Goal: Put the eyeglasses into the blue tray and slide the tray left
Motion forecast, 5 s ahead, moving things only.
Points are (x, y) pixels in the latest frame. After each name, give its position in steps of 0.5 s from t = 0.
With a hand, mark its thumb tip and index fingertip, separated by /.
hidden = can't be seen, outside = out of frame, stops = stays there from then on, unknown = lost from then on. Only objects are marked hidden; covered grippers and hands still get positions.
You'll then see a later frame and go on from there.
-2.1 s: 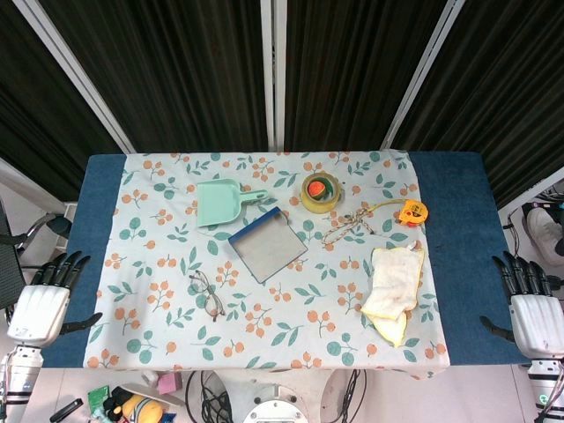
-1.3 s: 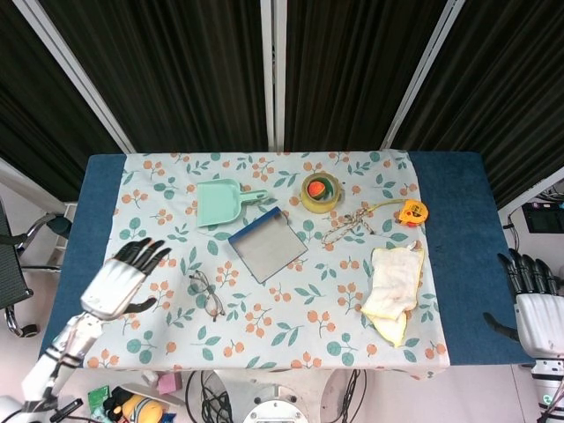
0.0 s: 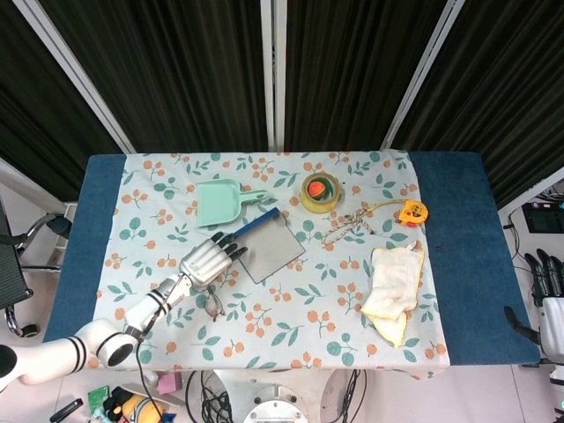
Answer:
blue tray with grey lining: (266, 245) (244, 250) (227, 249) (222, 248) stops
left robot hand: (229, 266)/(247, 249) (211, 256)/(228, 242) (198, 249)/(213, 233) (192, 247)/(209, 226) (184, 269)/(206, 241) (183, 299)/(206, 271) (195, 306)/(214, 281) (202, 300)/(217, 279) (204, 297)/(216, 278) (208, 291)/(216, 278) (213, 285)/(216, 278)
right robot hand: (506, 307)/(525, 254) (502, 304)/(523, 251) (499, 305)/(519, 252) (499, 306)/(519, 253) (501, 304)/(521, 251) (500, 300)/(522, 248) (500, 300)/(522, 247) (496, 302)/(516, 250) (496, 304)/(514, 252) stops

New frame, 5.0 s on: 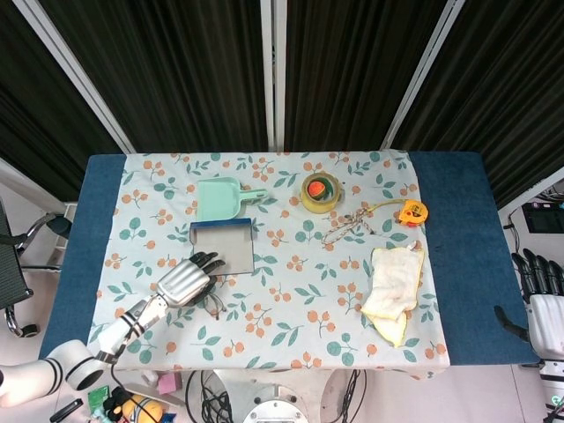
thin-framed eyeglasses: (205, 295) (214, 289) (221, 271) (222, 253) (220, 241) (219, 240) (219, 240) (219, 240) (219, 240) (219, 237) (217, 231)
left robot hand: (213, 285)/(216, 278) (216, 278)/(218, 271) (220, 260)/(223, 251) (219, 244)/(221, 234) (215, 233)/(216, 224) (214, 233)/(215, 223) (216, 235)/(219, 216) (219, 240)/(226, 205) (218, 235)/(224, 198) (218, 232)/(224, 195) (216, 231)/(219, 194)
right robot hand: (495, 307)/(512, 254) (495, 305)/(512, 253) (500, 304)/(519, 251) (506, 304)/(527, 252) (511, 305)/(534, 252) (512, 304)/(533, 253) (510, 304)/(529, 253) (508, 304)/(526, 253) (509, 304)/(529, 252) stops

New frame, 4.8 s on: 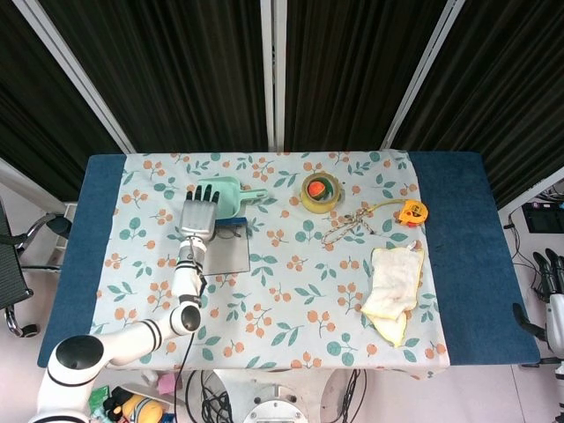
blue tray with grey lining: (217, 247) (217, 247) (217, 247) (217, 247) (216, 245) (216, 239) (219, 230) (219, 229) (208, 245) (184, 263) (190, 254)
thin-framed eyeglasses: (218, 231) (217, 231) (217, 231) (217, 231) (217, 230) (217, 225) (219, 220) (219, 221) (208, 240) (183, 261) (189, 252)
left robot hand: (215, 228)/(218, 192) (217, 234)/(220, 196) (207, 279)/(213, 238) (212, 281)/(218, 245) (210, 274)/(216, 247) (205, 264)/(210, 243) (207, 252)/(211, 233) (214, 249)/(217, 232) (192, 262)/(194, 244) (167, 274)/(171, 258) (173, 264)/(179, 246)
right robot hand: (515, 304)/(534, 253) (512, 304)/(531, 253) (502, 307)/(519, 256) (506, 307)/(523, 256) (506, 308)/(522, 257) (503, 308)/(518, 257) (502, 307)/(517, 256) (505, 307)/(522, 256) (504, 308)/(520, 257) (496, 308)/(509, 257) (497, 307)/(511, 257)

